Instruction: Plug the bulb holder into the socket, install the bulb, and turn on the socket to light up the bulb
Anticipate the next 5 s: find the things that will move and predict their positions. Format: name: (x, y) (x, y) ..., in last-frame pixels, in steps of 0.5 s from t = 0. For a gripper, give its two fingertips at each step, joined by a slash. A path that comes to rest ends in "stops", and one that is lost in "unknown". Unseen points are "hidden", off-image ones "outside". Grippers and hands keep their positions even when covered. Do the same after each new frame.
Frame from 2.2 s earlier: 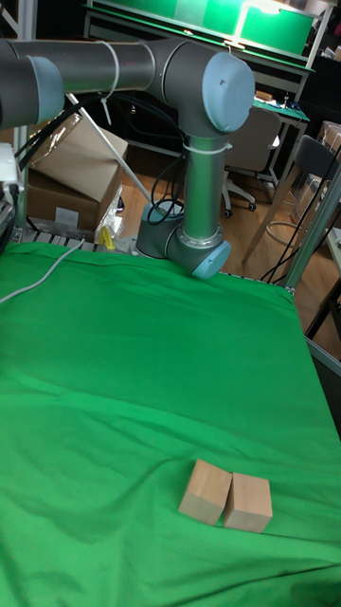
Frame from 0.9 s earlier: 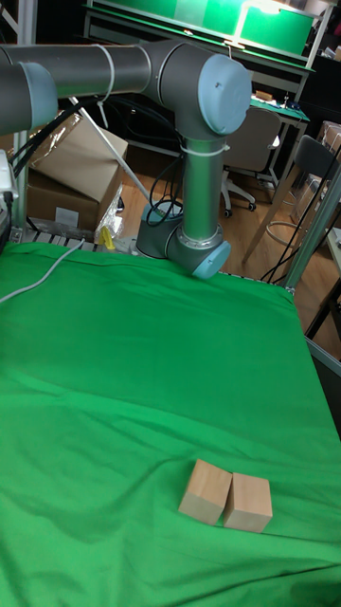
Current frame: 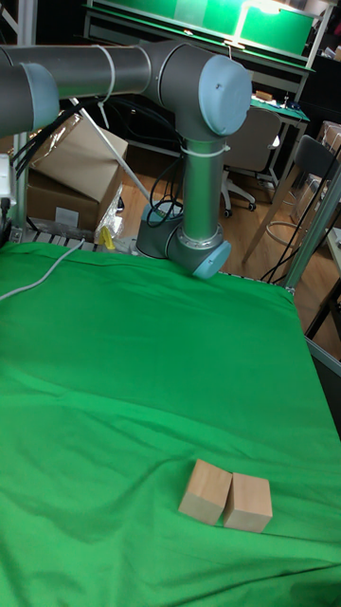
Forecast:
grey power cable: (45, 276) (44, 276) (44, 275) (44, 276) (44, 276) (44, 277) (43, 276) (42, 274) (42, 273) (40, 268) (40, 268)

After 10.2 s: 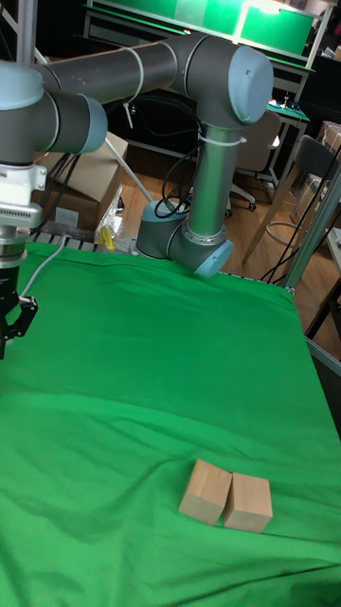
black two-finger gripper: (0, 357)/(2, 358) (0, 364)/(1, 365) (0, 370)/(1, 371) (0, 375)/(1, 376) (0, 381)/(1, 382) (0, 381)/(0, 383) (0, 380)/(0, 381) (0, 377)/(0, 379) (0, 369)/(0, 369) (0, 361)/(1, 358) (0, 347)/(0, 343)

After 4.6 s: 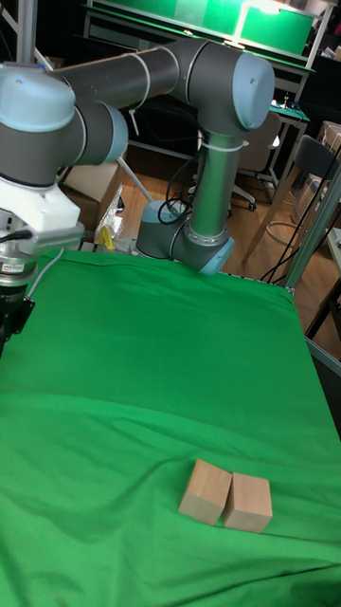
grey power cable: (40, 275) (38, 279) (38, 281) (37, 282) stops
black two-finger gripper: (0, 359)/(1, 356) (0, 345)/(0, 340) (0, 358)/(0, 353) (0, 371)/(0, 366) outside outside outside outside outside outside outside

